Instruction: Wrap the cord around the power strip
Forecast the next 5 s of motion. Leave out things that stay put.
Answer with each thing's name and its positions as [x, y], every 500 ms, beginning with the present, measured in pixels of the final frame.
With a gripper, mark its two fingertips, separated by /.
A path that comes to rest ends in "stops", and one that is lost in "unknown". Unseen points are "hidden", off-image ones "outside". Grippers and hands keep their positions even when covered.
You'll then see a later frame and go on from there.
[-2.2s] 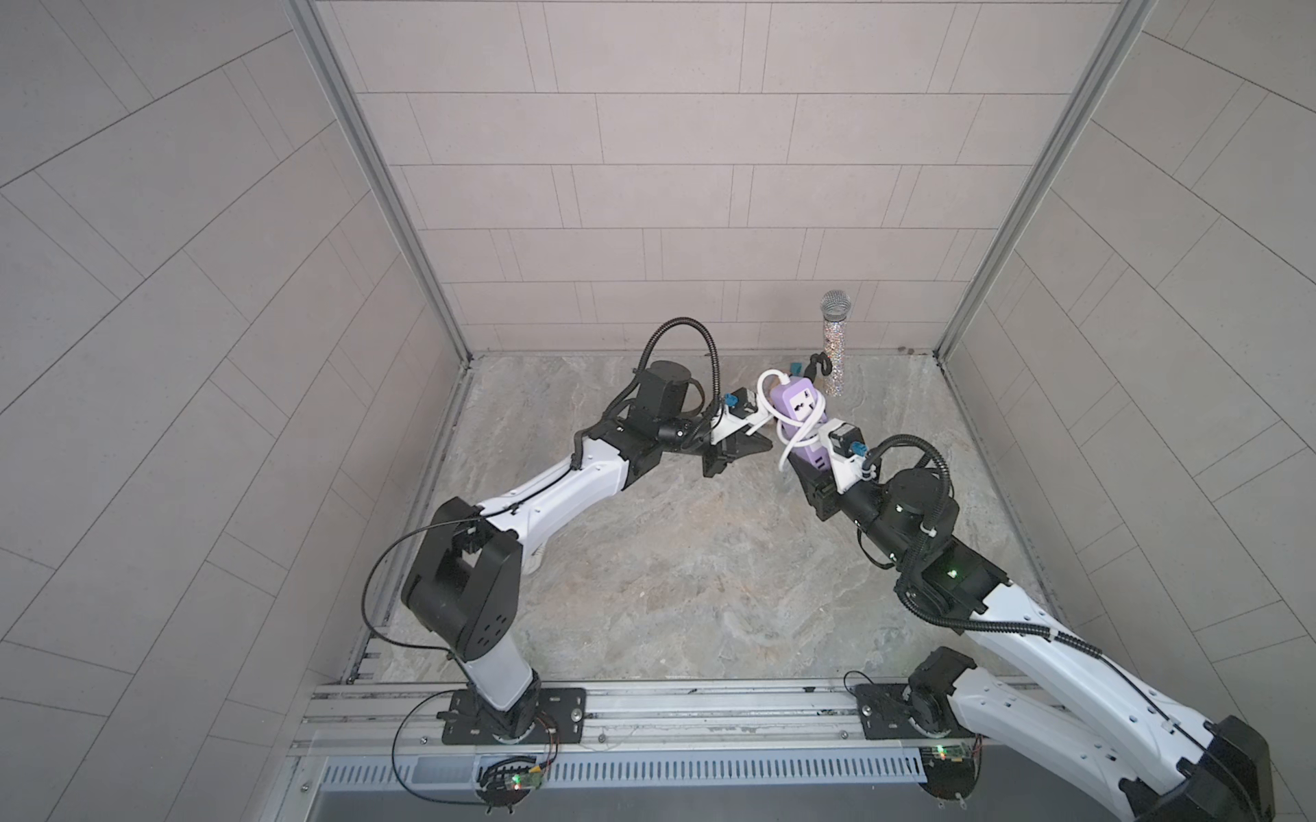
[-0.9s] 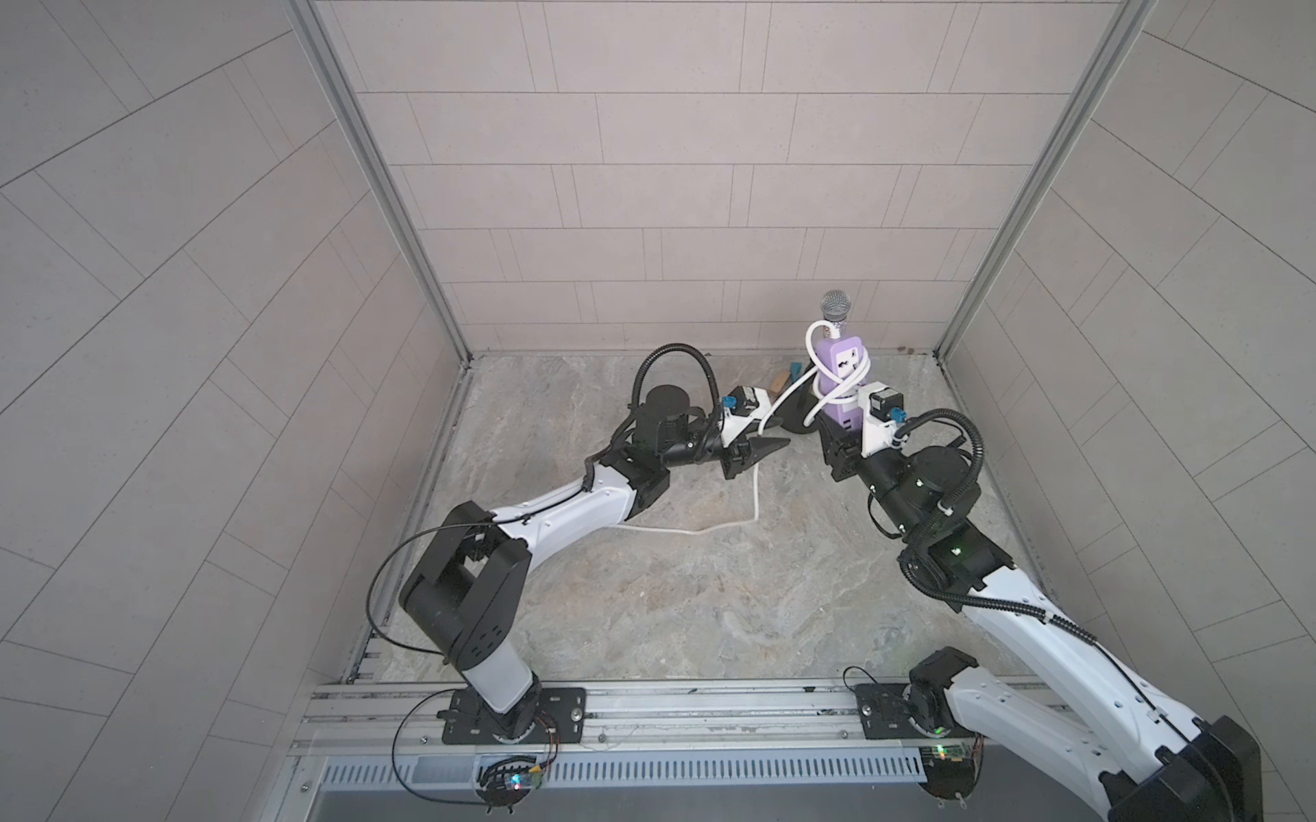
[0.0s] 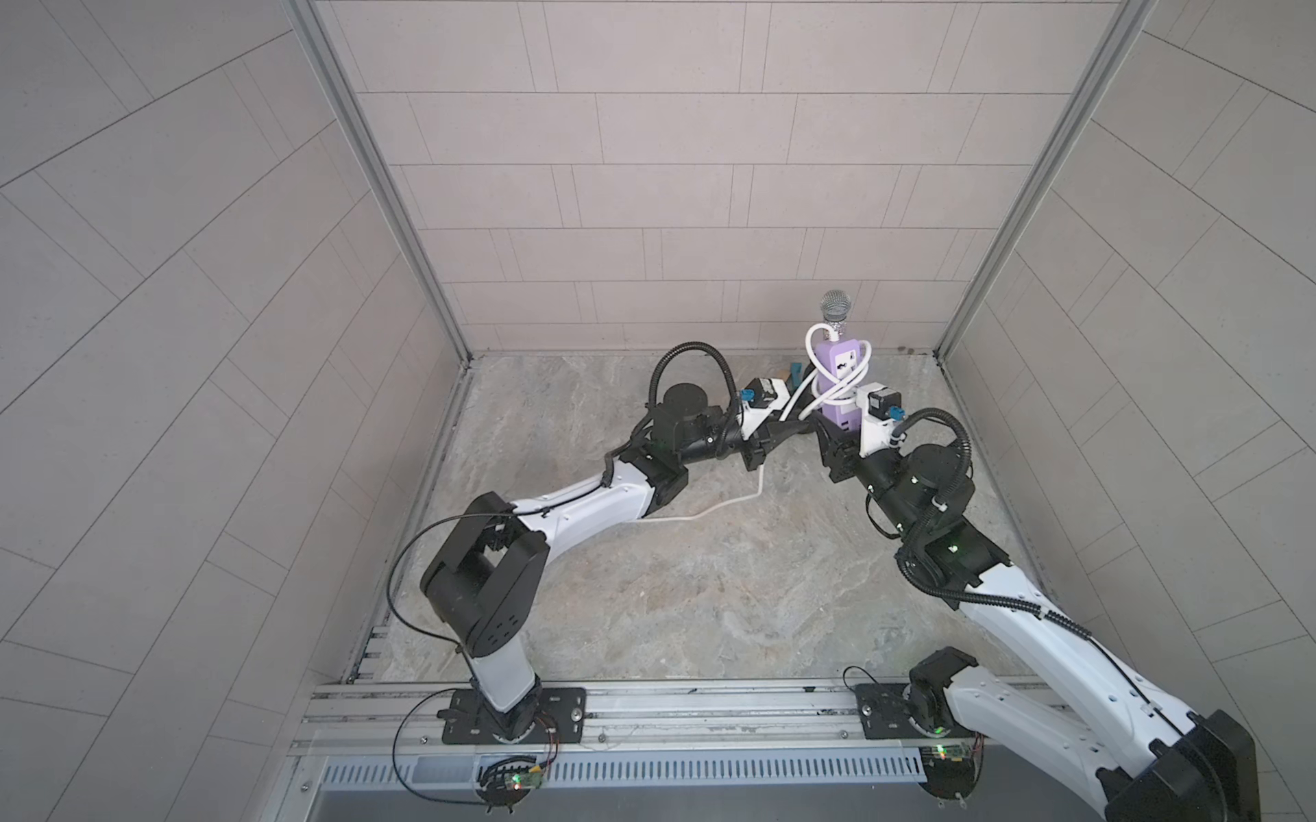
purple power strip: [841, 386] [840, 393] [839, 399] [848, 402] [851, 406] [831, 416] [788, 456] [759, 499] [755, 514] [763, 496] [779, 466]
white cord with plug: [779, 444] [784, 439] [788, 433] [797, 422] [802, 421] [796, 428] [767, 461] [739, 498] [717, 508] [718, 496] [734, 476]
left gripper: [806, 421]/[804, 427] [785, 434]/[782, 441] [764, 446]/[760, 454] [744, 443]/[741, 451] [727, 454]/[725, 461] [716, 463]/[714, 471] [710, 462]/[708, 471] [720, 460]/[717, 466] [735, 457]/[731, 463] [742, 461]/[738, 467] [748, 469]/[746, 478]
right gripper: [818, 417]/[862, 413] [817, 423]/[861, 418] [815, 430]/[860, 424] [823, 433]/[868, 427] [830, 439]/[873, 430] [818, 450]/[856, 435] [786, 491]/[815, 467] [761, 536]/[787, 508] [752, 553]/[781, 523] [749, 534]/[787, 509] [755, 502]/[801, 485]

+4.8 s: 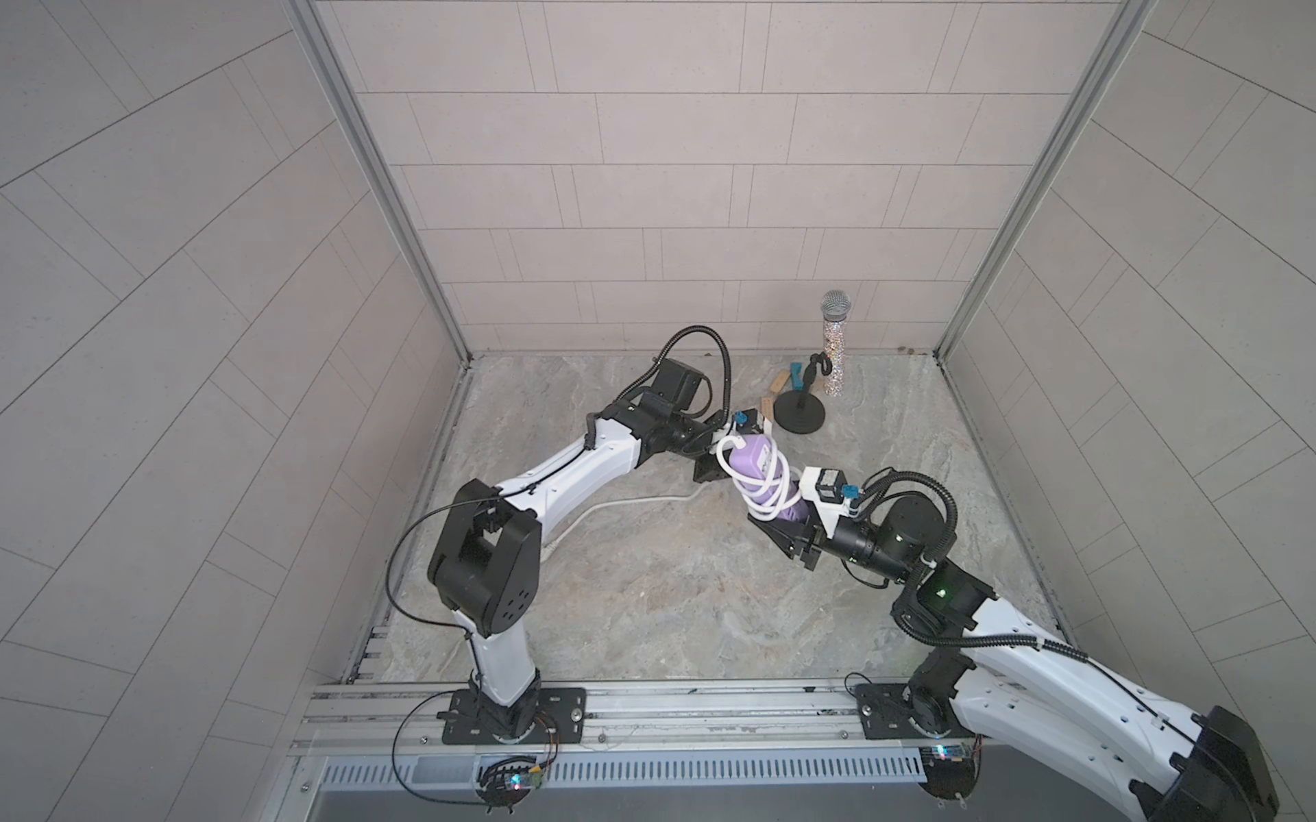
purple power strip: [769, 479] [794, 446] [816, 425] [816, 421] [834, 408] [870, 395] [844, 413] [776, 461] [753, 506] [757, 493] [772, 470]
white cord with plug: [726, 485] [746, 462] [769, 446] [774, 443] [794, 430] [832, 415] [813, 423] [760, 456] [732, 490] [735, 480] [756, 465]
left gripper: [744, 464]/[740, 471] [753, 477]/[755, 489] [751, 475]/[755, 489] [755, 469]/[761, 481] [761, 472]/[766, 486] [749, 481]/[752, 490] [728, 476]/[729, 484] [716, 471]/[714, 479] [720, 448]/[716, 454] [731, 448]/[728, 455] [739, 458]/[737, 468]
right gripper: [748, 516]/[792, 495] [765, 481]/[814, 471] [781, 458]/[833, 456] [781, 454]/[833, 452] [797, 437]/[851, 438] [836, 422]/[888, 422] [824, 445]/[866, 434] [775, 496]/[803, 471] [754, 540]/[782, 513] [753, 531]/[788, 506] [757, 508]/[798, 489]

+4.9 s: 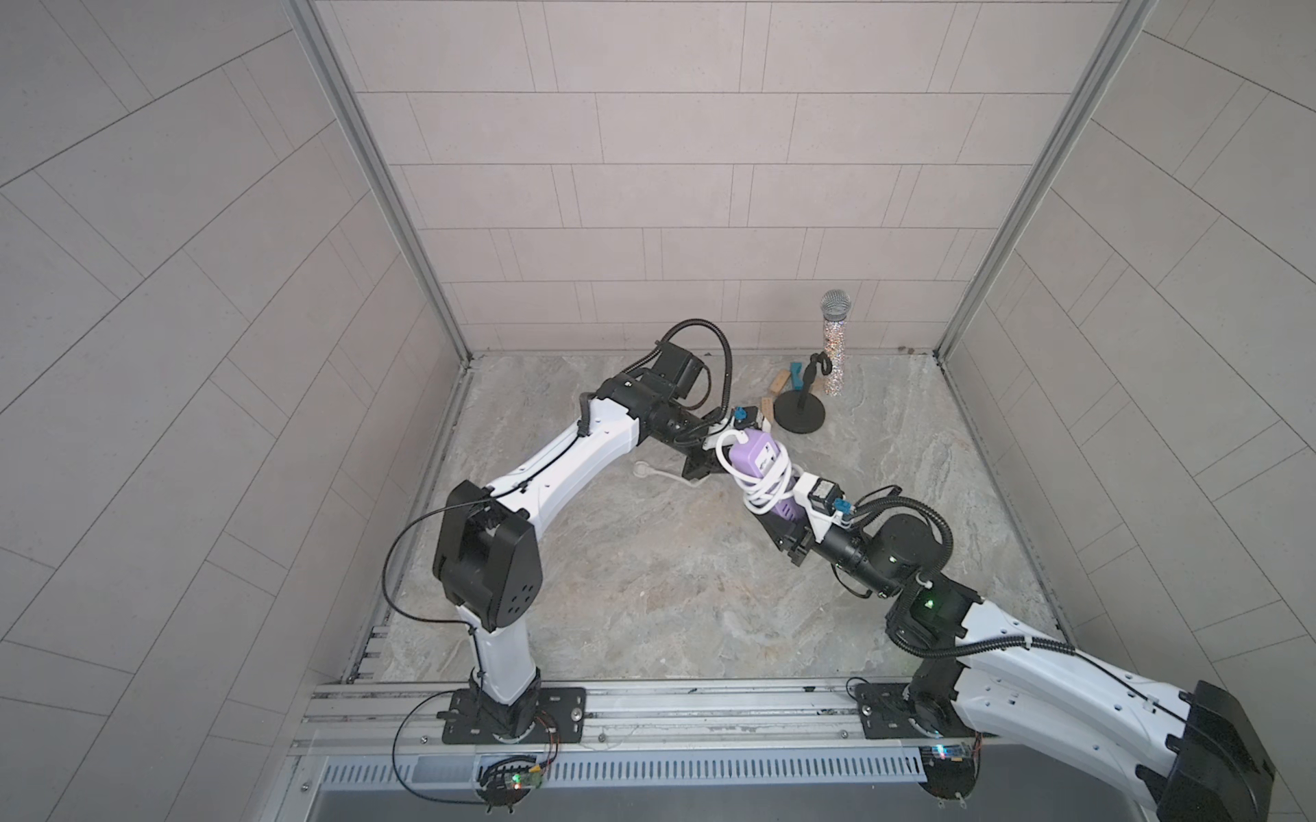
purple power strip: [769, 475] [782, 451] [786, 440] [798, 431] [852, 406] [858, 411] [816, 427] [759, 483] [743, 505] [745, 499] [749, 479]
white cord with plug: [753, 469] [769, 449] [775, 442] [787, 436] [831, 416] [834, 419] [800, 431] [748, 478] [730, 497] [733, 491] [740, 473]
left gripper: [736, 456]/[734, 464] [749, 466]/[750, 482] [765, 474]/[766, 491] [773, 477]/[773, 491] [755, 471]/[757, 482] [723, 482]/[722, 491] [706, 495]/[704, 503] [705, 469]/[702, 478] [719, 450]/[715, 456] [725, 451]/[721, 457] [729, 455]/[725, 461]
right gripper: [755, 512]/[796, 493] [765, 491]/[809, 473] [770, 481]/[813, 463] [782, 469]/[825, 454] [825, 434]/[874, 432] [835, 442]/[879, 435] [804, 462]/[839, 445] [762, 513]/[787, 489] [744, 543]/[773, 514] [740, 538]/[774, 510] [739, 518]/[780, 495]

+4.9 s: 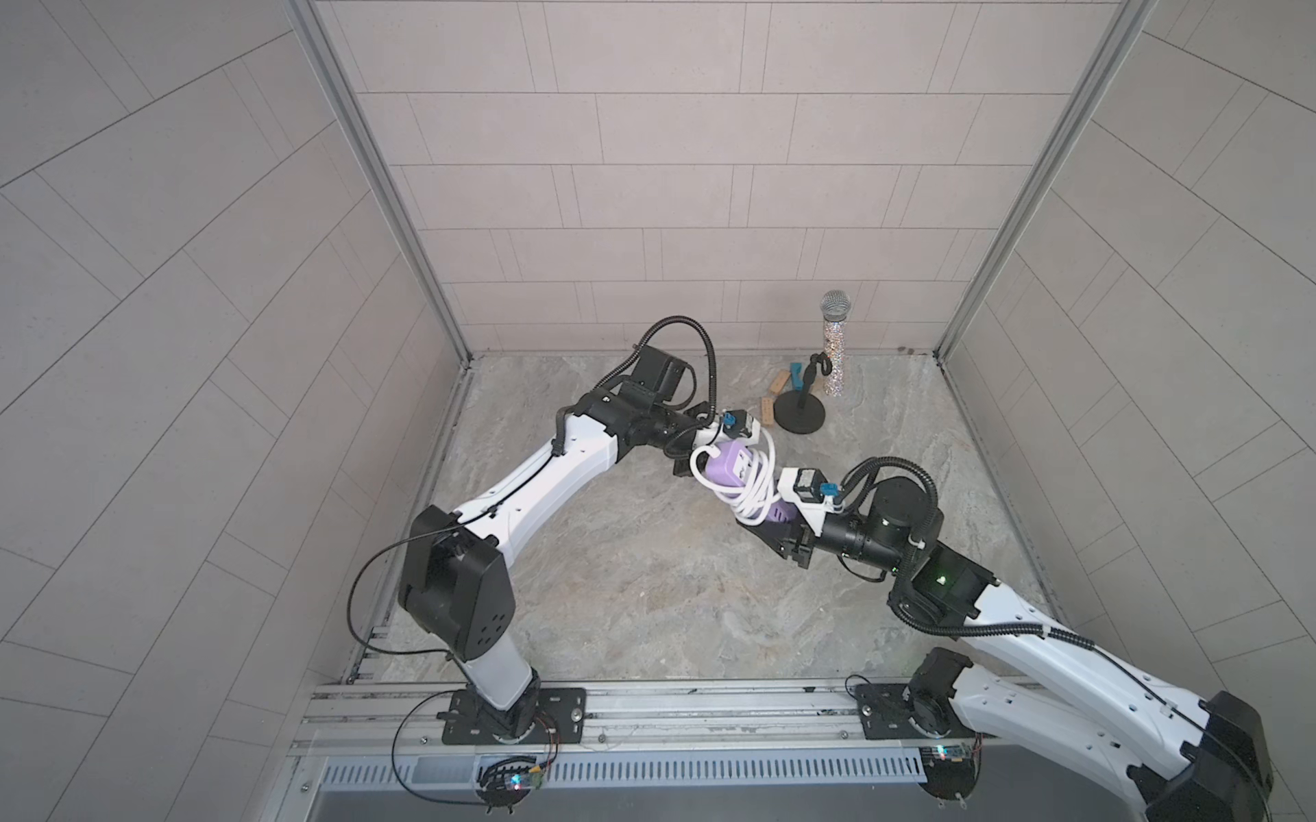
purple power strip: [748, 481] [758, 468] [787, 446] [817, 427] [812, 425] [806, 422] [798, 414] [788, 406] stops
white cord with plug: [738, 475] [749, 462] [776, 441] [803, 421] [800, 421] [796, 420] [788, 413] [779, 406] [769, 405] stops
left gripper: [728, 454]/[724, 460] [735, 456]/[732, 464] [745, 454]/[746, 462] [738, 457]/[742, 468] [738, 482]/[738, 497] [744, 503]/[746, 517] [755, 490]/[765, 499] [761, 470]/[775, 476] [761, 459]/[773, 465] [761, 448]/[768, 456] [764, 439]/[769, 448]
right gripper: [738, 520]/[779, 497] [744, 508]/[786, 485] [768, 481]/[813, 464] [798, 457]/[840, 445] [799, 459]/[836, 443] [798, 459]/[831, 441] [787, 452]/[822, 433] [776, 446]/[813, 427] stops

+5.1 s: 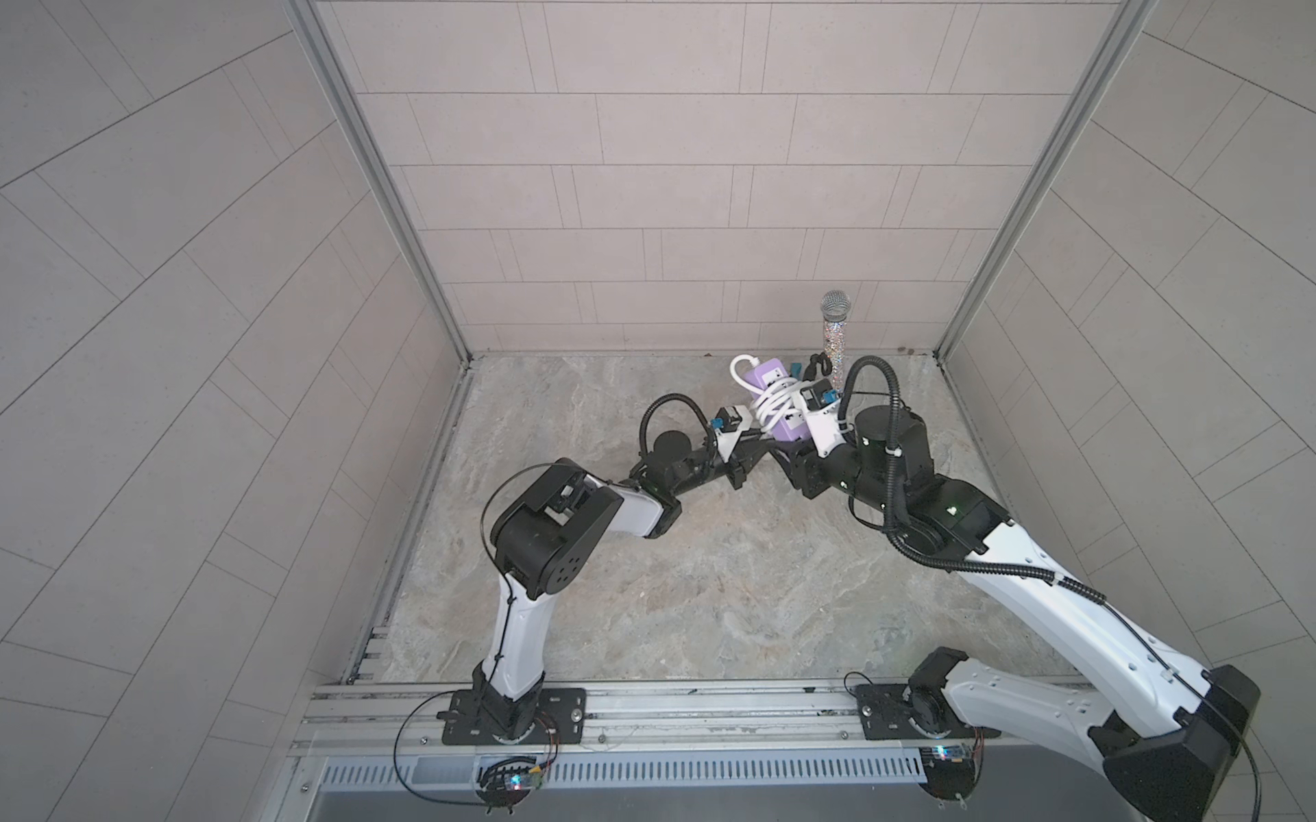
purple power strip: [781, 401] [812, 397] [786, 427] [752, 461] [730, 503] [721, 513] [720, 512] [709, 512] [697, 518] [685, 529] [677, 540]
white cord with plug: [771, 401] [798, 403] [775, 432] [746, 464] [726, 506] [717, 518] [716, 516] [703, 516] [691, 520] [678, 534] [669, 546]
left gripper: [765, 438]/[769, 446] [761, 456]/[765, 462] [751, 479]/[755, 485] [731, 507]/[729, 515] [716, 526]/[714, 534] [710, 534]/[708, 542] [711, 532]/[709, 540] [703, 534]/[701, 543] [685, 530]/[683, 540] [660, 512]/[666, 513] [647, 508]/[660, 503]
right gripper: [769, 444]/[806, 423] [802, 436]/[835, 417] [783, 462]/[810, 440] [759, 492]/[779, 469] [740, 536]/[759, 512] [734, 546]/[752, 519] [732, 540]/[751, 516] [722, 540]/[740, 516] [707, 545]/[726, 520] [700, 554]/[714, 528] [696, 560]/[708, 534]

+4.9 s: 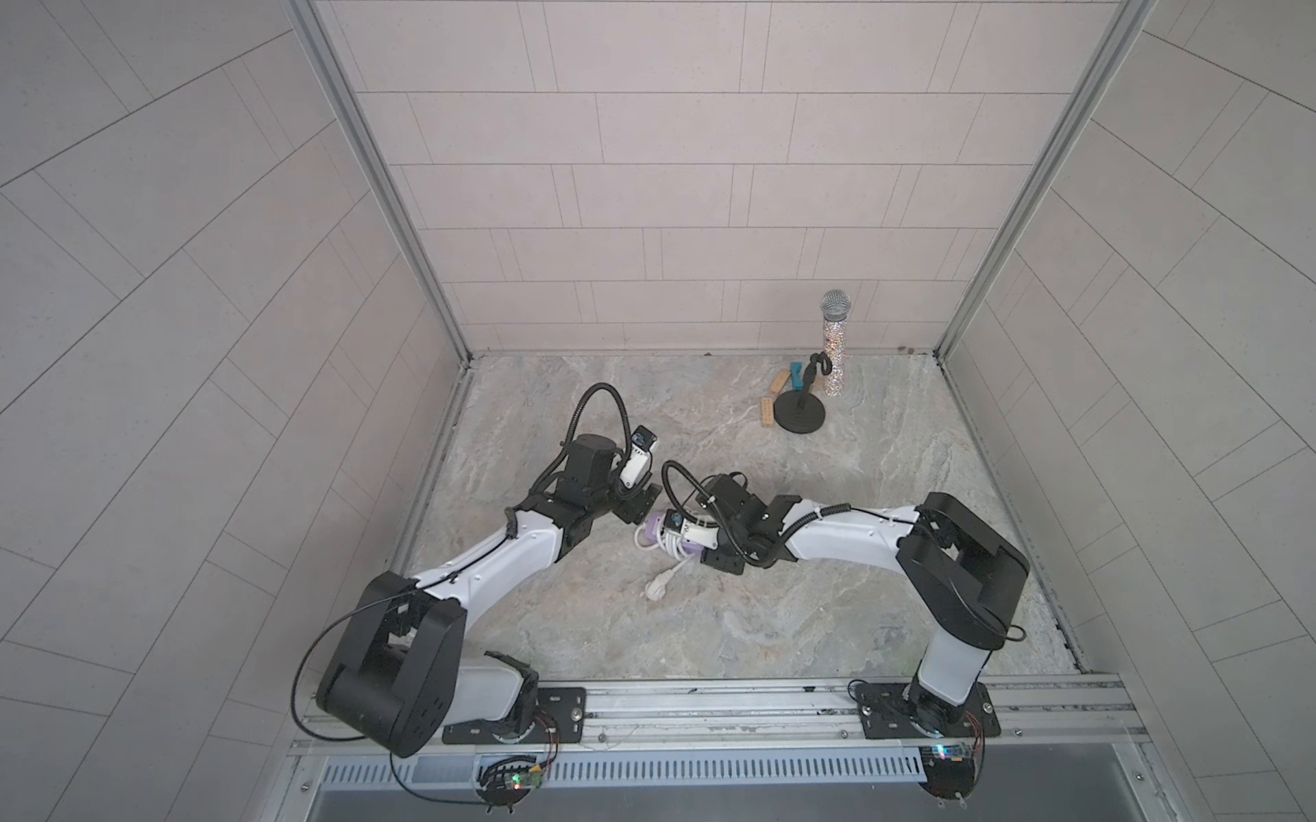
purple power strip: [677, 538] [679, 546] [683, 547] [693, 543] [699, 543] [705, 553] [704, 561] [693, 559] [683, 560] stops
left gripper: [646, 503]/[658, 499] [650, 528]/[667, 517] [654, 543]/[674, 526] [670, 549]/[689, 532] [679, 553]/[697, 536] [674, 555]/[697, 534] [671, 560]/[694, 539] [664, 557]/[687, 538] [661, 551]/[685, 533] [656, 545]/[677, 528] [652, 545]/[672, 528]
right gripper: [695, 559]/[707, 532] [701, 566]/[710, 540] [707, 571]/[714, 543] [716, 569]/[724, 540] [724, 569]/[736, 543] [734, 547]/[757, 530] [720, 569]/[743, 551] [691, 571]/[718, 555] [678, 571]/[704, 558] stops

